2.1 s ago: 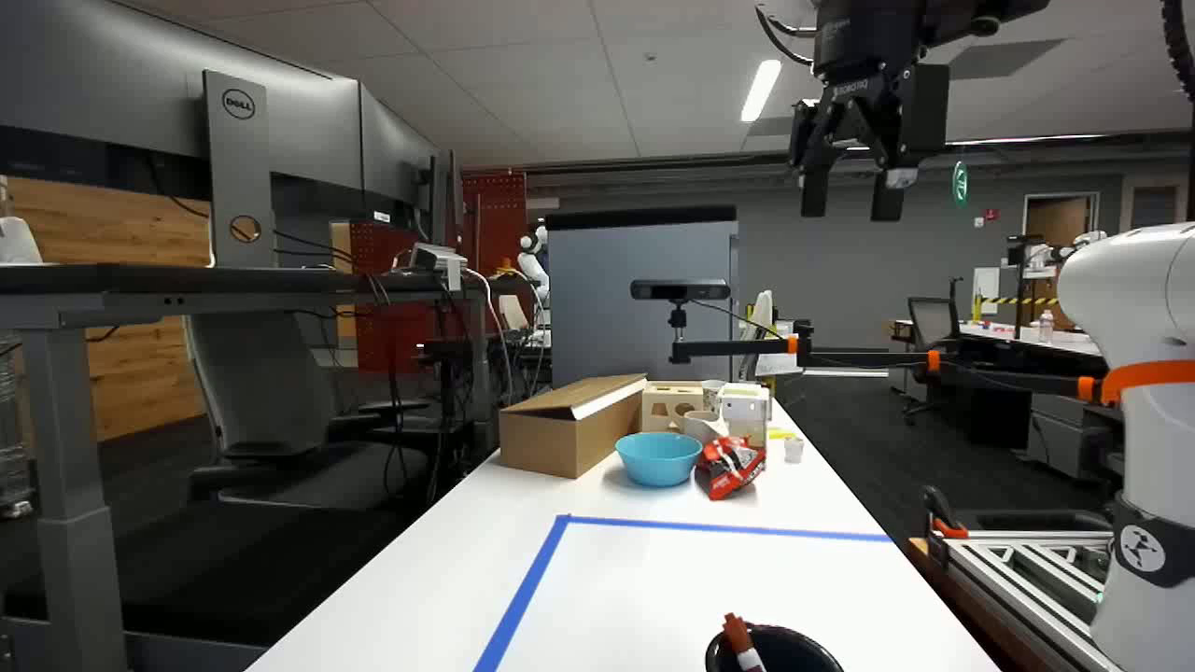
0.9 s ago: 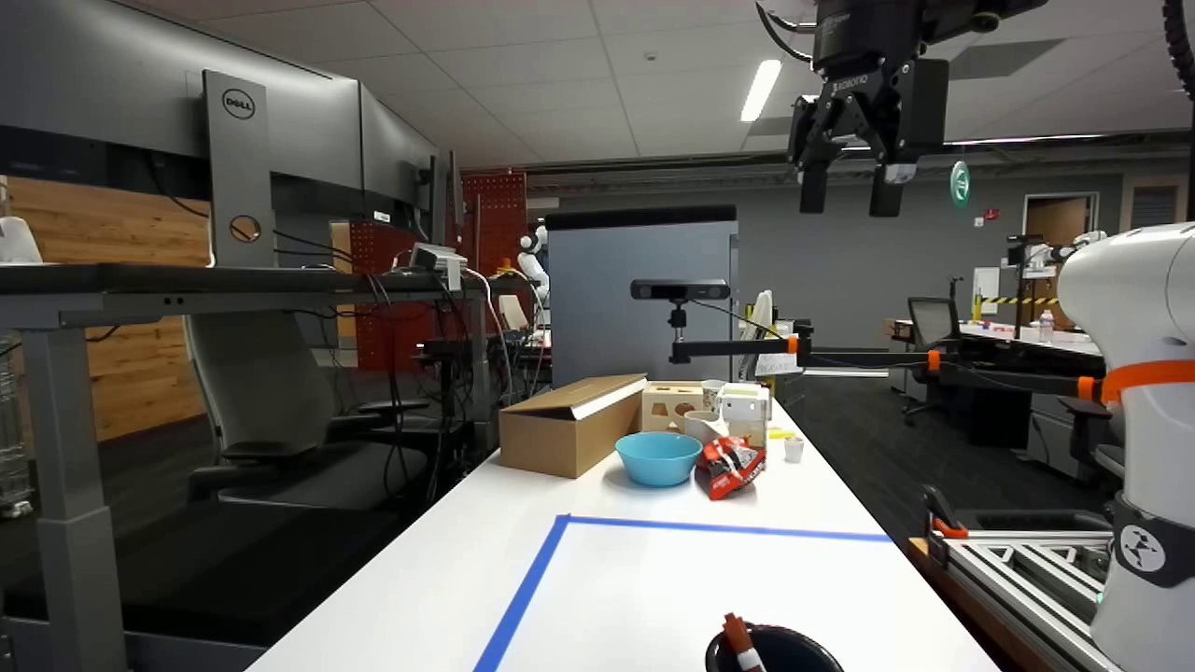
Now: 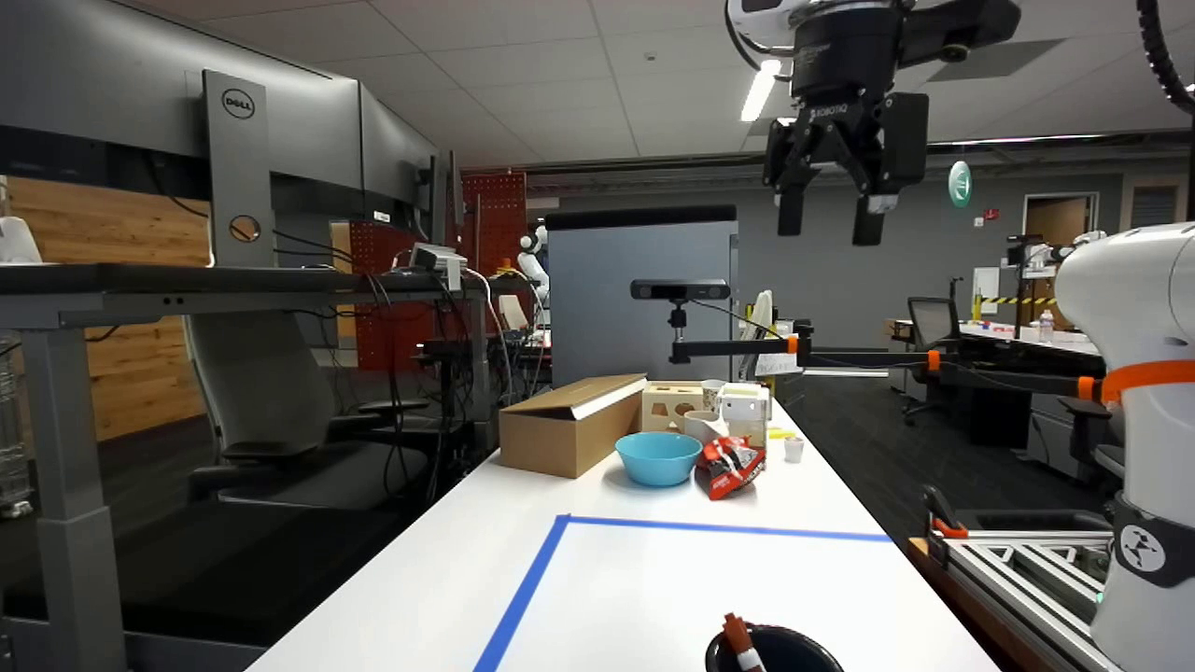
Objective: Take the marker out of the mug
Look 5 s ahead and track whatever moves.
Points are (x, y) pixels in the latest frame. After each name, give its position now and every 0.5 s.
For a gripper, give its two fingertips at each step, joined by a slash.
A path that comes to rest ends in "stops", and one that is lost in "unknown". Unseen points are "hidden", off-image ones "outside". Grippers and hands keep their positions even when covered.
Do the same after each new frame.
gripper: (789, 236)/(859, 246) (737, 328)/(828, 354) (741, 393)/(835, 427) (766, 432)/(835, 481) (794, 466)/(860, 518) (766, 468)/(801, 521) (764, 535)/(768, 601) (775, 609)/outside (762, 605)/outside (751, 609)/(719, 653) (756, 630)/(732, 665)

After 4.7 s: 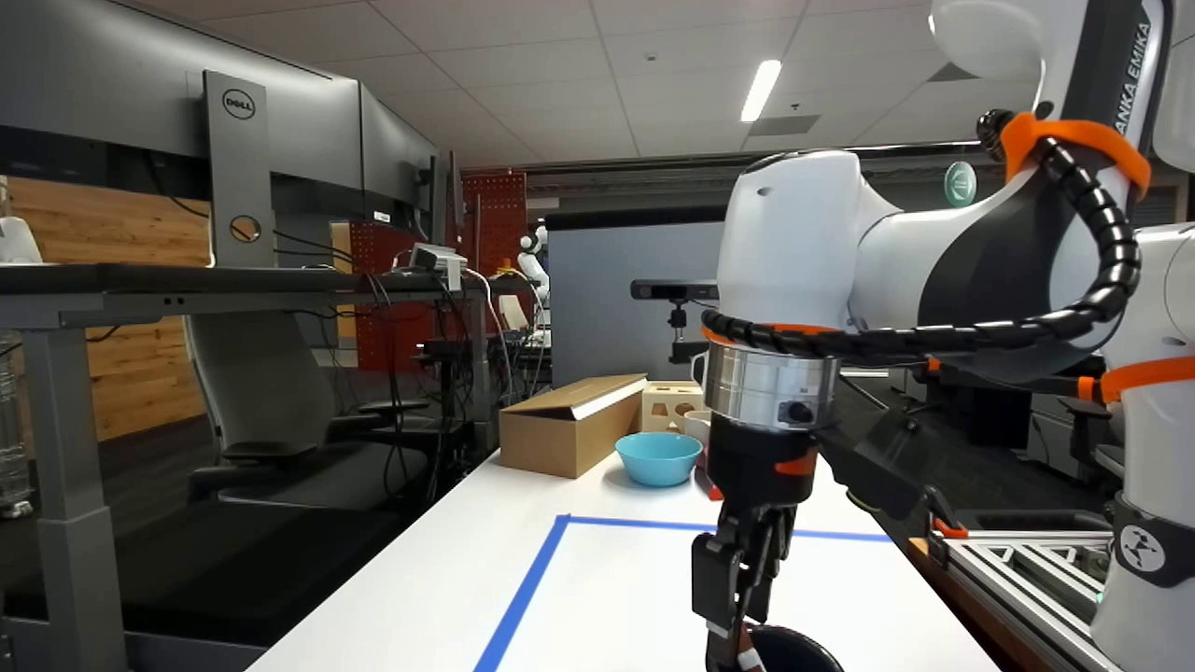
red-brown Expo marker: (754, 666) (754, 666) hidden hidden hidden hidden (803, 650) (778, 561) (749, 458) (748, 524) (749, 582)
gripper: (752, 614)/(722, 657) (759, 635)/(736, 669) (768, 639)/outside (774, 649)/outside outside outside (771, 606)/(761, 619) (763, 438)/(752, 444) (738, 410)/(728, 416) (737, 498)/(728, 505) (733, 557)/(726, 567)

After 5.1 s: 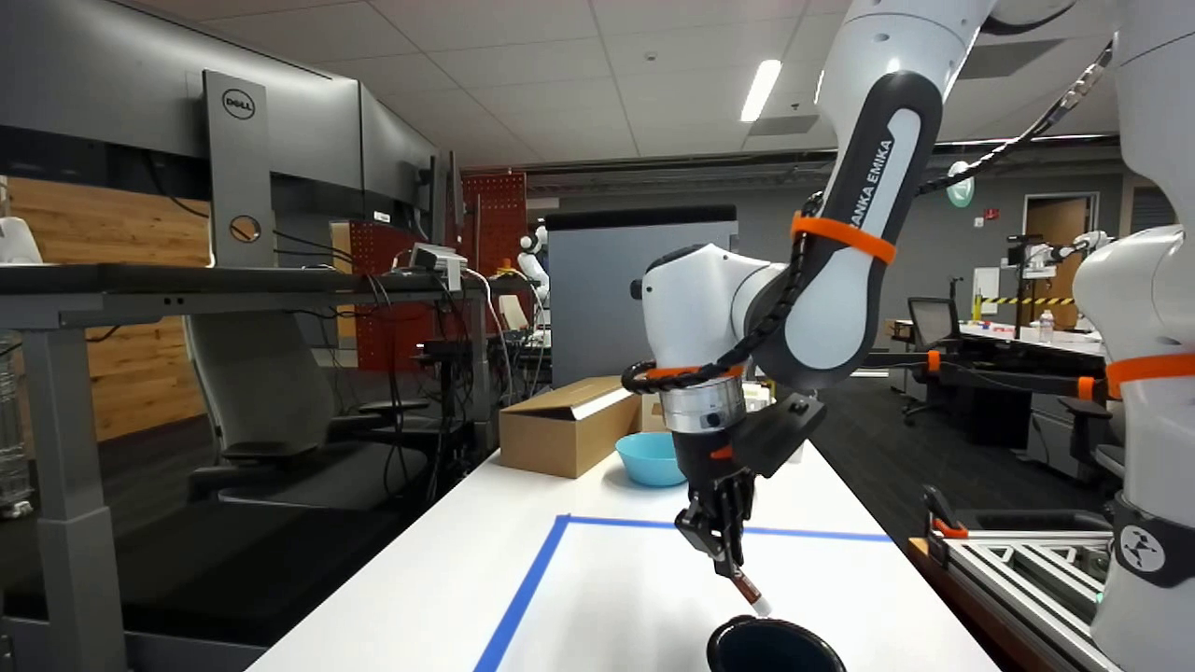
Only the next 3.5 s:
red-brown Expo marker: (749, 590) (732, 599) (716, 607) stops
gripper: (733, 563)/(725, 573) (720, 589)/(713, 600) (712, 591)/(698, 614) (707, 573)/(673, 625) (703, 530)/(660, 575) (760, 464)/(739, 509) (774, 404)/(771, 441) (775, 405)/(773, 442)

